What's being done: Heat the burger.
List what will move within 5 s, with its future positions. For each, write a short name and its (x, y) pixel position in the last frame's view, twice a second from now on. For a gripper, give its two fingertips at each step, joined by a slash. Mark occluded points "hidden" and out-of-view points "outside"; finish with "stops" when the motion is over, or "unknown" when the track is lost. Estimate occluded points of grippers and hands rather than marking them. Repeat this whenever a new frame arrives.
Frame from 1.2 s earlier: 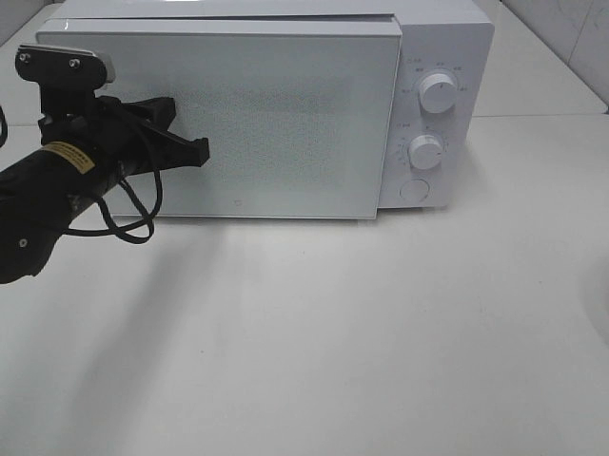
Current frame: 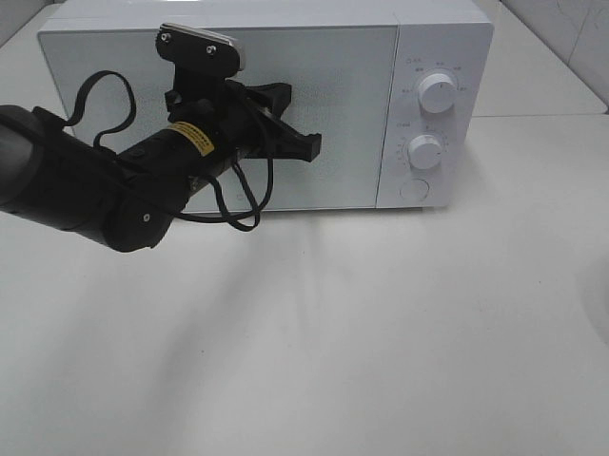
black gripper: (318, 144)/(287, 93) (313, 165)/(281, 113) (309, 185)/(274, 134) (301, 216)/(264, 165) (280, 289)/(244, 239) (157, 293)/(124, 236) outside outside outside outside outside

